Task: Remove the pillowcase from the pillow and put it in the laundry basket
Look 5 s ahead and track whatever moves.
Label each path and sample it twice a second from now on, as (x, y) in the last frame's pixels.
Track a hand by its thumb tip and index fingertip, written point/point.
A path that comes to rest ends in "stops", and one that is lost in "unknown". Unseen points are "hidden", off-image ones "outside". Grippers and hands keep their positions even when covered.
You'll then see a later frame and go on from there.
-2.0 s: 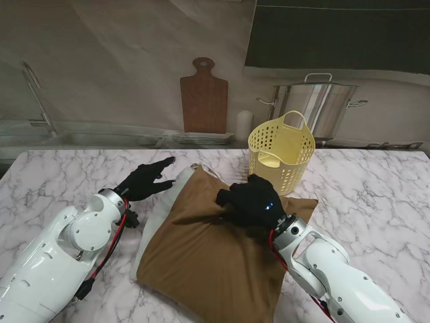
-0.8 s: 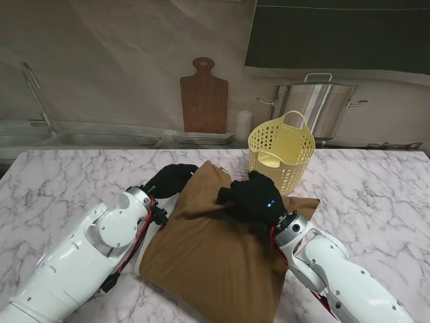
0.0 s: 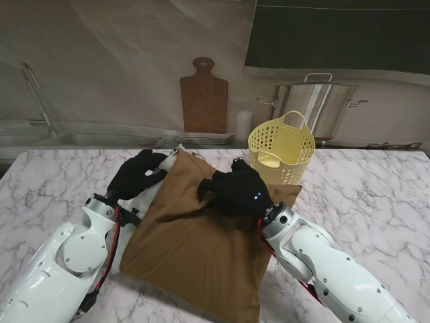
brown pillowcase: (200, 236) (205, 239) (208, 245) (210, 248) (220, 252) (220, 256) (219, 256) (219, 257) (213, 261) (209, 263) (210, 263)
white pillow: (195, 231) (199, 235) (200, 240) (201, 243) (213, 247) (215, 252) (213, 253) (214, 254) (208, 258) (205, 261) (206, 261)
left robot hand: (166, 172)/(168, 157) (172, 176)/(174, 159) (173, 181)/(180, 167) (172, 179)/(180, 169) (168, 175)/(176, 168) (186, 185)/(189, 162) (188, 184)/(191, 170) (184, 178)/(187, 173) (181, 179)/(186, 172) (175, 194)/(181, 186) (170, 217)/(176, 208)
right robot hand: (205, 207)/(200, 196) (206, 197)/(204, 164) (205, 185)/(206, 164) (212, 185)/(214, 173) (224, 188)/(226, 178) (218, 191)/(219, 181) (217, 191)/(218, 181) (217, 192)/(218, 183) (206, 202)/(205, 189) (213, 219)/(210, 195) (234, 238)/(230, 203)

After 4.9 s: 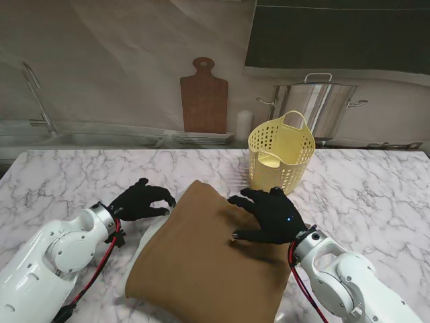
brown pillowcase: (210, 262) (212, 263) (216, 268) (221, 272) (221, 272) (220, 272) (220, 272) (220, 273) (220, 274) (221, 278) (221, 281)
white pillow: (206, 261) (207, 261) (210, 264) (215, 267) stops
left robot hand: (169, 212)/(175, 204) (178, 220)/(188, 206) (194, 227)/(206, 212) (202, 240)/(214, 229) (200, 244)/(211, 233) (197, 245)/(207, 233) (196, 246)/(206, 234) (196, 246)/(206, 234) (196, 246)/(208, 234) (198, 246)/(210, 235) (199, 246)/(212, 236)
right robot hand: (233, 236)/(228, 200) (234, 242)/(229, 207) (235, 239)/(231, 217) (246, 241)/(244, 232) (241, 233)/(242, 217) (230, 218)/(235, 193) (242, 219)/(246, 206) (248, 221)/(254, 204) (244, 223)/(250, 204) (242, 226)/(246, 211) (241, 229)/(243, 217)

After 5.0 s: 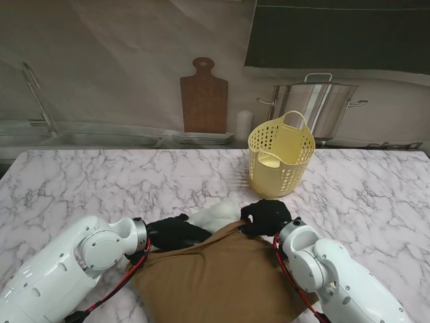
brown pillowcase: (221, 281) (219, 282) (213, 281) (207, 280) (206, 279) (207, 279) (210, 279) (212, 278) (211, 275) stops
white pillow: (214, 271) (212, 271) (208, 270) (202, 268) (201, 267) (202, 266) (206, 264) (208, 262) (205, 260) stops
left robot hand: (199, 246)/(212, 236) (191, 235)/(204, 226) (176, 215)/(186, 207) (199, 200)/(205, 179) (207, 212)/(215, 182) (213, 200)/(216, 191) (206, 183)/(209, 177) (204, 174)/(207, 164) (220, 194)/(222, 159) (213, 203)/(222, 173) (209, 210)/(219, 189)
right robot hand: (241, 229)/(243, 217) (243, 231)/(240, 220) (236, 227)/(233, 217) (226, 227)/(222, 217) (223, 226)/(220, 216) (224, 224)/(221, 214) (235, 225)/(231, 215) (241, 224)/(237, 215) (228, 218)/(224, 209) (227, 215)/(223, 205) (226, 213)/(221, 203)

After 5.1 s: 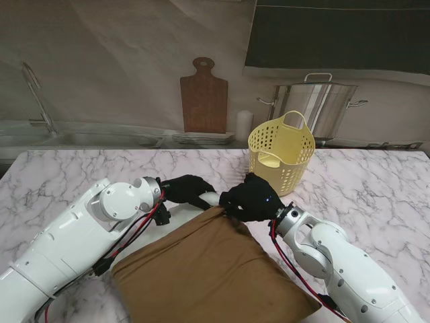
brown pillowcase: (210, 273) (214, 268) (212, 257) (226, 257) (238, 257) (222, 261) (218, 263) (215, 266) (215, 261) (212, 258) (206, 261)
white pillow: (203, 261) (207, 254) (203, 238) (219, 240) (234, 242) (217, 245) (211, 248) (208, 253) (207, 248) (204, 248) (200, 256)
left robot hand: (210, 208)/(216, 193) (208, 189)/(212, 174) (196, 165)/(198, 149) (199, 162)/(201, 143) (203, 161)/(206, 137) (213, 184)/(220, 147) (210, 196)/(224, 161) (211, 197)/(220, 180) (208, 175)/(211, 166) (198, 178)/(199, 171) (183, 196)/(184, 190)
right robot hand: (226, 213)/(221, 203) (232, 211)/(228, 201) (241, 209)/(239, 199) (244, 206)/(240, 197) (246, 203)/(241, 195) (225, 208)/(220, 200) (218, 208)/(213, 200) (218, 207)/(213, 198) (228, 195)/(222, 188) (236, 217)/(231, 190) (246, 243)/(243, 201)

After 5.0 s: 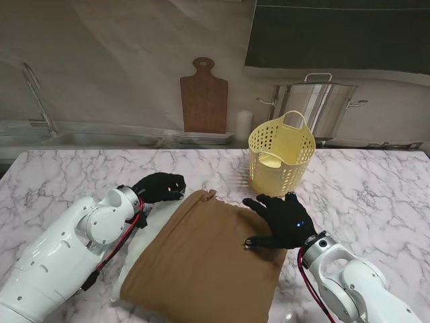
brown pillowcase: (206, 261) (206, 262) (208, 262) (214, 254) (221, 243) (223, 232) (216, 231) (216, 233) (210, 234) (209, 235) (211, 240)
white pillow: (200, 256) (200, 256) (201, 256) (207, 248) (213, 236) (215, 223) (208, 223) (208, 223) (200, 222) stops
left robot hand: (183, 196)/(184, 190) (185, 195)/(187, 189) (187, 195)/(189, 189) (187, 184)/(190, 174) (178, 171)/(179, 152) (163, 163)/(161, 132) (172, 170)/(171, 138) (181, 168)/(175, 145) (175, 163)/(165, 138) (176, 160)/(164, 135) (180, 161)/(170, 136)
right robot hand: (246, 243)/(243, 201) (236, 236)/(239, 198) (226, 248)/(229, 201) (228, 232)/(232, 196) (231, 220)/(234, 192) (232, 214)/(230, 189) (223, 214)/(216, 192) (223, 213)/(215, 194) (223, 217)/(220, 188) (220, 215)/(212, 175) (212, 205)/(197, 171)

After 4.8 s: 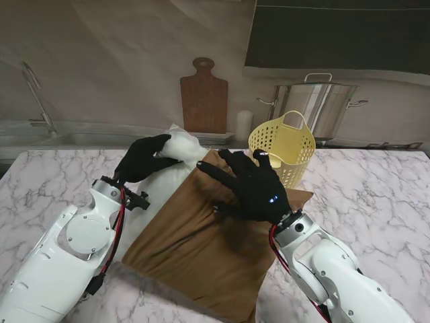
brown pillowcase: (212, 237) (210, 244) (219, 247) (229, 256) (239, 266) (220, 275) (220, 273) (219, 272) (215, 262) (205, 249) (207, 253)
white pillow: (199, 224) (196, 225) (199, 219) (214, 228) (235, 246) (213, 252) (212, 252) (211, 252) (206, 239) (191, 221) (195, 225)
left robot hand: (182, 161)/(171, 136) (178, 161)/(170, 137) (165, 148)/(163, 133) (161, 141)/(163, 133) (163, 140)/(167, 133) (196, 169)/(201, 143) (204, 190)/(205, 164) (210, 193)/(213, 174) (206, 172)/(201, 153) (182, 159)/(181, 137) (189, 161)/(191, 147)
right robot hand: (215, 208)/(198, 164) (209, 202)/(196, 180) (226, 208)/(226, 188) (232, 216)/(234, 198) (226, 224)/(222, 209) (204, 237)/(200, 217) (201, 231)/(196, 211) (204, 223)/(199, 206) (212, 217)/(206, 201) (216, 209)/(210, 194) (221, 213)/(216, 199)

